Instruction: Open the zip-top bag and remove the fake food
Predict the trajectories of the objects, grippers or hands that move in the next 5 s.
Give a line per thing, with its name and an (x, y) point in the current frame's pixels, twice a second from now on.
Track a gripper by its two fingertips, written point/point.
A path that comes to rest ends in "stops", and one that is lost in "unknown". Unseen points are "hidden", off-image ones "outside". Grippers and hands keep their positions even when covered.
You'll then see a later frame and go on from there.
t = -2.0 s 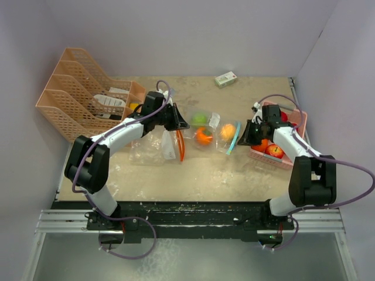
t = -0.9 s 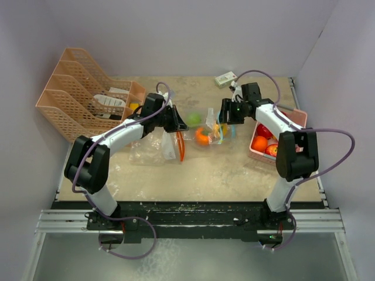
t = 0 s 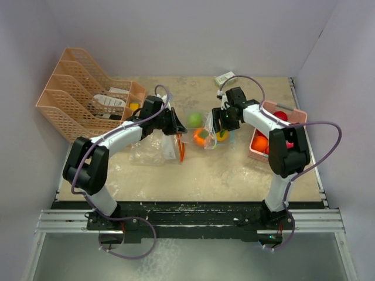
clear bag with blue zipper: (209, 129) (215, 121) (236, 116) (219, 124) (214, 139) (216, 142) (216, 143) (218, 138) (215, 138) (214, 138) (215, 134)
yellow fake fruit: (221, 134) (235, 114) (247, 109) (223, 114) (220, 135) (222, 140) (223, 139) (241, 113) (260, 111) (270, 108) (271, 106)
orange fake fruit with green leaf: (201, 137) (213, 128) (232, 124) (211, 136) (209, 148) (210, 152) (213, 154) (210, 151) (210, 149) (209, 149) (204, 147)
green fake fruit: (195, 120) (204, 118) (237, 111) (210, 120) (206, 131) (207, 133) (207, 134) (207, 132) (206, 131) (205, 131) (199, 129)
robot's left gripper: (187, 131)/(187, 131) (188, 128)/(188, 128) (185, 129)/(185, 129) (183, 129)/(194, 124) (187, 131)/(197, 126) (204, 147)/(213, 144) (209, 146)/(209, 146) (205, 142)/(205, 142) (203, 144)/(203, 144) (202, 143)/(202, 143) (198, 138)/(201, 137)
robot's right gripper: (215, 132)/(226, 130) (229, 109)/(241, 111) (243, 103)/(254, 106) (223, 110)/(233, 111) (218, 130)/(227, 131) (219, 136)/(229, 137) (220, 135)/(230, 137) (241, 108)/(251, 112) (257, 106)/(269, 112) (267, 102)/(278, 109) (271, 97)/(284, 105)

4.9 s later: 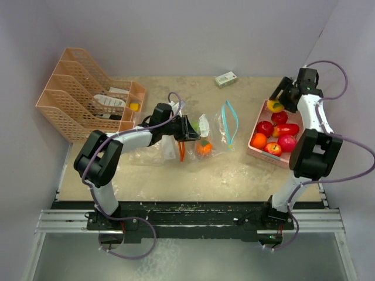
clear bag with blue zipper: (214, 133) (221, 138) (221, 138) (221, 137) (221, 136) (221, 136) (220, 136) (219, 136) (216, 136) (210, 136) (211, 134)
yellow fake fruit: (275, 105) (242, 113) (236, 122) (255, 116) (271, 112) (270, 113) (270, 113) (270, 113) hidden (270, 112) (270, 112)
robot's left gripper: (198, 139)/(200, 138) (203, 125)/(209, 123) (198, 132)/(205, 130) (195, 134)/(202, 131) (191, 136)/(199, 133) (190, 139)/(200, 135) (193, 141)/(201, 138) (200, 137)/(200, 137) (199, 140)/(199, 140) (198, 141)/(198, 141) (199, 134)/(199, 134)
robot's right gripper: (271, 99)/(285, 107) (238, 109)/(251, 113) (232, 118)/(244, 123) (265, 100)/(277, 107) (269, 103)/(285, 113) (264, 101)/(281, 110) (244, 113)/(261, 120) (250, 128)/(250, 128) (239, 134)/(239, 134) (211, 138)/(211, 138) (203, 138)/(210, 138)

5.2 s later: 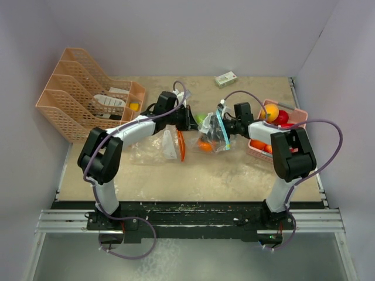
clear bag with blue zipper: (212, 132) (203, 141) (207, 141) (211, 140) (212, 140) (212, 140) (212, 140) (209, 140) (204, 141) (200, 143) (203, 143)
orange fake fruit with green leaf: (206, 144) (203, 153) (217, 141) (237, 127) (262, 123) (274, 133) stops
green fake fruit: (201, 121) (200, 129) (202, 134) (205, 140) (211, 144) (214, 143) (213, 143) (208, 145) (200, 148) (201, 152) (206, 152)
robot's left gripper: (200, 129)/(200, 129) (198, 136)/(198, 136) (197, 138)/(197, 138) (194, 142)/(194, 142) stops
robot's right gripper: (201, 140)/(209, 140) (197, 152)/(206, 150) (202, 148)/(212, 146) (229, 121)/(240, 122) (258, 118)/(271, 124) (264, 121)/(276, 127) (239, 129)/(239, 130) (216, 138)/(219, 138) (207, 141)/(218, 142) (193, 145)/(204, 143) (195, 157)/(205, 154)

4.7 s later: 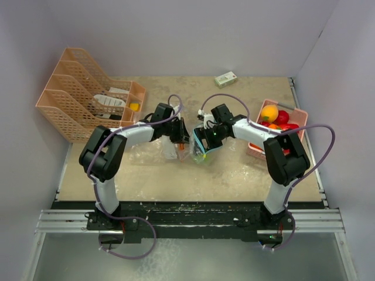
clear bag with blue zipper: (199, 145) (206, 141) (213, 140) (214, 144) (213, 143) (211, 141) (208, 138) (206, 136) (209, 139) (210, 142) (211, 137)
green fake fruit: (202, 155) (209, 149) (220, 136) (213, 137) (214, 136) (213, 136) (211, 137) (209, 137) (231, 118) (269, 105) (292, 111)
robot's right gripper: (194, 155)/(205, 152) (196, 156)/(207, 153) (235, 116)/(244, 118) (260, 109)/(269, 114) (232, 136)/(235, 137) (217, 138)/(221, 139) (205, 133)/(219, 134) (196, 142)/(209, 141) (212, 126)/(225, 128) (263, 96)/(275, 104) (286, 105)/(297, 116)

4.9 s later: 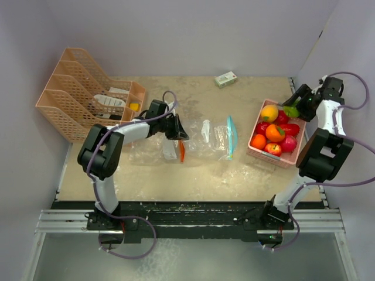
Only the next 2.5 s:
green fake fruit: (291, 110) (295, 115) stops
robot's left gripper: (189, 138)/(189, 138) (187, 137)/(187, 137) (189, 133)/(189, 133) (184, 122)/(195, 120) (159, 101)/(174, 98) (125, 92)/(145, 88)
robot's right gripper: (285, 105)/(296, 115) (291, 106)/(307, 117) (286, 104)/(302, 114) (242, 110)/(259, 114) (230, 104)/(252, 103) (240, 119)/(262, 122)

